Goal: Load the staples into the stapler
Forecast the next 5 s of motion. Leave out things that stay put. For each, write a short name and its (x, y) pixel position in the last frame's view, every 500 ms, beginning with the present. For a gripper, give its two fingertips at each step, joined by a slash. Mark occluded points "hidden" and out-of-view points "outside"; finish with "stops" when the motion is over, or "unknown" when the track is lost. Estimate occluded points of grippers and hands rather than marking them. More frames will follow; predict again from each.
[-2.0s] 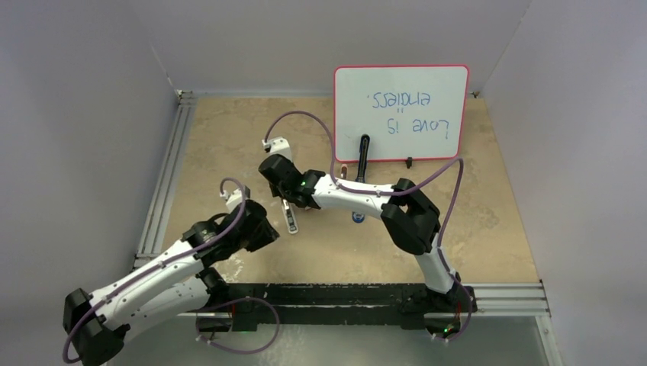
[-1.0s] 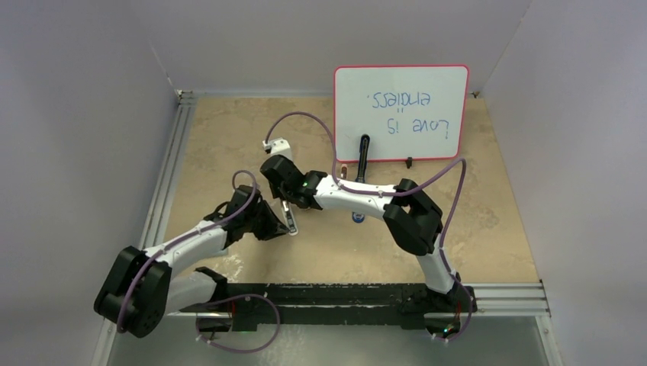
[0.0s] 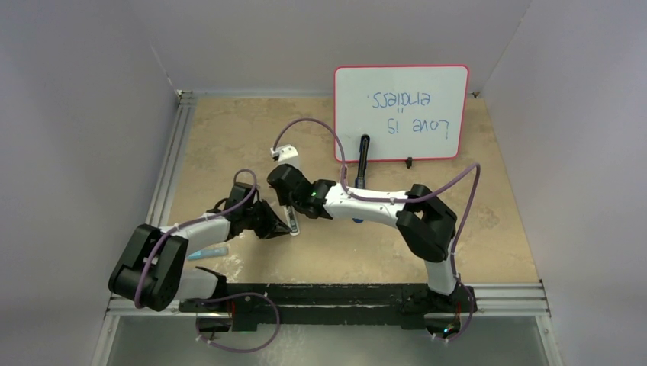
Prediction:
robot's left gripper: (288, 230)/(289, 229) (288, 230)/(289, 229) (288, 230)/(289, 229) (284, 230)/(286, 228) (275, 232)/(279, 229) (275, 232)/(279, 228) (274, 231)/(278, 228) (272, 229)/(277, 226) (267, 221)/(272, 217) (285, 197)/(298, 191) (312, 197)/(321, 192)
robot's right gripper: (281, 192)/(289, 190) (283, 199)/(291, 196) (290, 218)/(298, 215) (289, 220)/(297, 218) (287, 222)/(300, 217) (292, 229)/(299, 226) (293, 230)/(300, 226) (288, 226)/(297, 222) (283, 205)/(301, 199) (336, 155)/(358, 157) (338, 160)/(354, 160)

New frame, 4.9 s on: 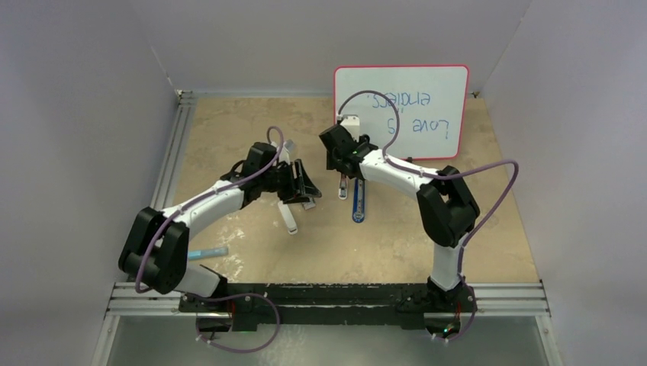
robot's left gripper: (310, 198)/(320, 194) (319, 193)/(328, 189) (323, 197)/(330, 194) (332, 197)/(336, 195) (336, 196)/(339, 195) (337, 195)/(339, 195) (338, 195)/(339, 195) (338, 194)/(339, 194) (337, 194)/(338, 194) (336, 194)/(337, 194) (329, 190)/(332, 188)
robot's right gripper: (337, 161)/(354, 161) (339, 163)/(349, 163) (341, 167)/(346, 167) (341, 169)/(346, 169) (339, 169)/(344, 169) (339, 172)/(345, 172) (339, 177)/(345, 177) (340, 181)/(346, 181) (340, 189)/(346, 189) (340, 195)/(345, 195) (334, 188)/(348, 187)

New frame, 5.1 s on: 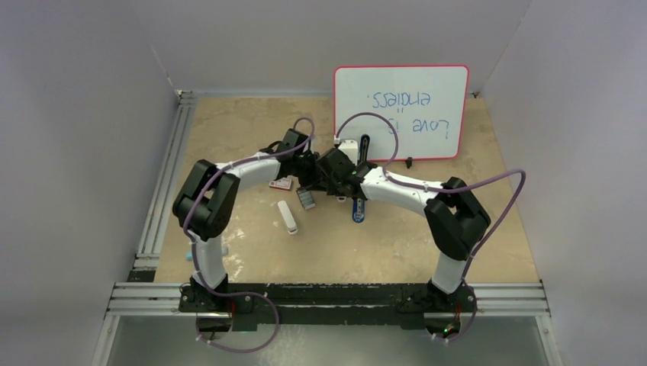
small pink stapler: (341, 192) hidden hidden hidden (341, 191) (339, 191) (333, 189) (321, 186) stops
robot's left gripper: (328, 188)/(332, 186) (325, 186)/(329, 185) (325, 187)/(329, 185) (324, 186)/(328, 185) (318, 183)/(323, 181) (313, 180)/(317, 179) (302, 177)/(307, 175) (297, 179)/(305, 175) (300, 178)/(312, 172) (315, 186)/(327, 181) (322, 193)/(333, 188)
robot's right gripper: (335, 188)/(349, 187) (340, 195)/(344, 194) (341, 198)/(345, 198) (339, 196)/(346, 195) (338, 183)/(351, 183) (336, 189)/(346, 188) (326, 185)/(333, 184) (314, 182)/(330, 179) (353, 121)/(377, 125) (356, 140)/(374, 141) (362, 138)/(372, 138)

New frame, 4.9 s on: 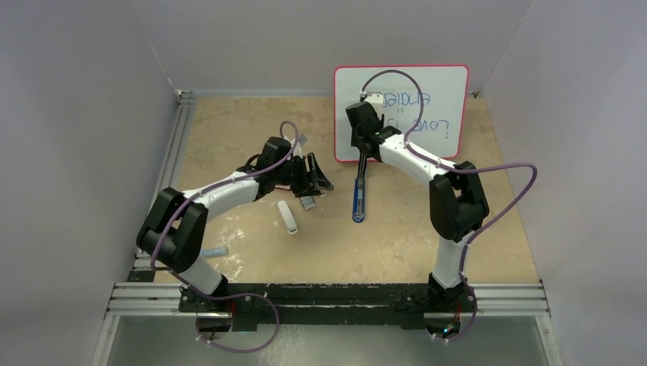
blue and black stapler: (361, 179) (362, 182) (362, 184) (363, 185) (364, 186) (367, 190) (368, 194) (369, 199) stops
robot's left gripper: (322, 192)/(332, 187) (337, 203)/(344, 200) (348, 215)/(354, 213) (352, 215)/(357, 214) (357, 214)/(358, 214) (361, 215)/(362, 215) (361, 215)/(363, 214) (362, 214)/(364, 213) (363, 208)/(364, 208) (362, 208)/(365, 207) (350, 200)/(355, 199)
robot's right gripper: (361, 138)/(373, 138) (362, 140)/(370, 141) (363, 143)/(371, 144) (362, 144)/(370, 144) (366, 150)/(373, 151) (366, 159)/(374, 160) (369, 165)/(376, 166) (370, 173)/(377, 176) (367, 206)/(374, 208) stops

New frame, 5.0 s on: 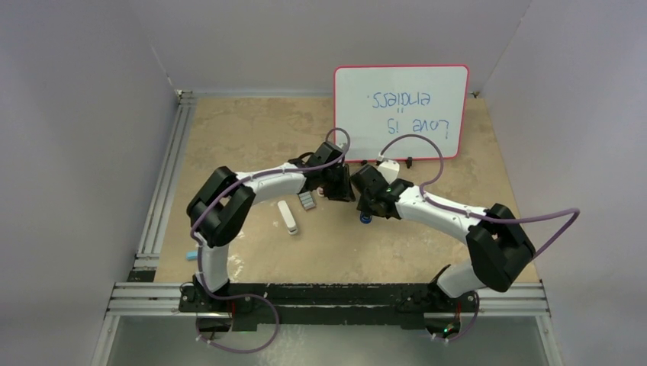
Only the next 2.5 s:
blue and black stapler: (367, 200) (363, 197) (353, 190) stops
robot's left gripper: (350, 199)/(355, 199) (345, 190)/(350, 190) (339, 184)/(344, 184) (323, 172)/(330, 172) (297, 163)/(312, 163) (214, 140)/(240, 142)
robot's right gripper: (365, 205)/(374, 208) (360, 208)/(367, 210) (345, 201)/(352, 203) (348, 188)/(365, 192) (370, 148)/(397, 155) (446, 108)/(478, 122)

